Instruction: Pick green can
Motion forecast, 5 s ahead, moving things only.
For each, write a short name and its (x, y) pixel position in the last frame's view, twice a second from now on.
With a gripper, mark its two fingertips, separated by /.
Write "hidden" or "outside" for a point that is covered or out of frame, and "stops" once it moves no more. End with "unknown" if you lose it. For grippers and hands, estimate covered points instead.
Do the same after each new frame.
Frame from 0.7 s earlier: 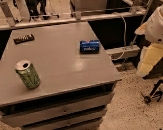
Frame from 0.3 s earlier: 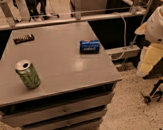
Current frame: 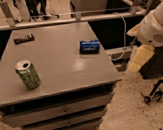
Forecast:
green soda can: (28, 75) (28, 75) (28, 75) (28, 75) (28, 75) (28, 75) (28, 75) (27, 73) (26, 71) (28, 62) (32, 55)
robot gripper: (129, 73)/(127, 33) (103, 67)/(107, 29) (94, 64)/(99, 28) (85, 67)/(91, 31) (62, 75)/(71, 41) (39, 82)/(51, 49) (29, 87)/(41, 54) (24, 84)/(39, 52) (19, 81)/(37, 49) (22, 63)/(44, 38) (29, 47)/(52, 30)

